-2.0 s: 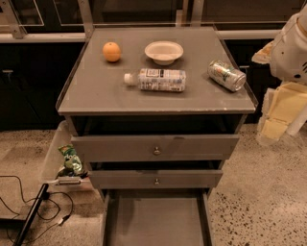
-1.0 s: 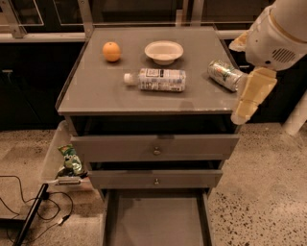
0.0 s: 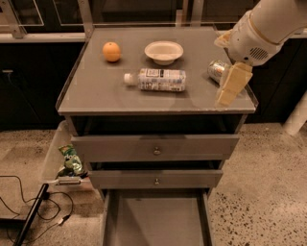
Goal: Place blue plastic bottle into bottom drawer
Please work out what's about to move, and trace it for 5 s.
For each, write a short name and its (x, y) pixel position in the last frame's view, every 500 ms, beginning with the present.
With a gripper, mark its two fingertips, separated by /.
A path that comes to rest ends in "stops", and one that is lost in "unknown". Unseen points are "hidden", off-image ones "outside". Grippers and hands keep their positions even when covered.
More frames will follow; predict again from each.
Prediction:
robot gripper with yellow fingers: (215, 43)/(220, 108) (207, 43)/(210, 102) (200, 44)/(200, 97) (192, 46)/(193, 93) (184, 45)/(187, 90) (175, 51)/(179, 95) (171, 57)/(177, 98) (169, 65)/(173, 95) (167, 71)/(171, 89) stops

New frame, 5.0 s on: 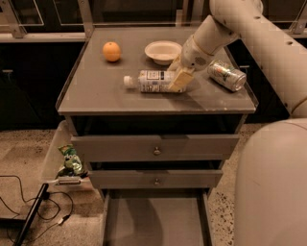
clear plastic bottle with blue-white label: (157, 82) (160, 95) (164, 109) (172, 132) (176, 156) (176, 161) (177, 178) (178, 203) (180, 212) stops
robot gripper with yellow fingers: (167, 72)/(171, 89) (173, 85)/(177, 105) (178, 98)/(184, 121) (185, 119)/(188, 145) (189, 145)/(190, 171) (189, 151)/(190, 176) (190, 169)/(190, 193) (191, 196)/(189, 219) (193, 207)/(189, 228) (192, 207)/(189, 227) (191, 206)/(187, 225)

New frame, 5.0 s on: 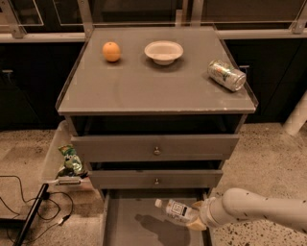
clear plastic bottle with blue-white label: (179, 211) (177, 205) (177, 200) (177, 198) (175, 200) (169, 209) (166, 217) (165, 221) (164, 222) (164, 224) (164, 226)
robot gripper with yellow fingers: (191, 206)/(187, 225) (189, 200)/(185, 219) (187, 196)/(184, 213) (187, 194)/(184, 211) (184, 196)/(180, 212) (180, 204)/(177, 221) (177, 210)/(175, 228) (174, 214)/(172, 232) (173, 215)/(171, 233) (173, 215)/(171, 235) (175, 211)/(173, 240)

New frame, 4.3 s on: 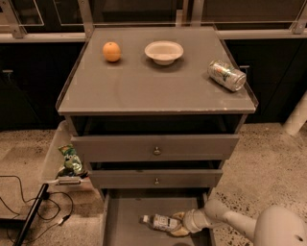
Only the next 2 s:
clear plastic bottle with blue-white label: (164, 223) (164, 225) (164, 228) stops
robot gripper with yellow fingers: (173, 216)/(171, 234) (174, 212)/(173, 238) (176, 209)/(175, 243) (179, 207)/(177, 244) (184, 207)/(182, 244)

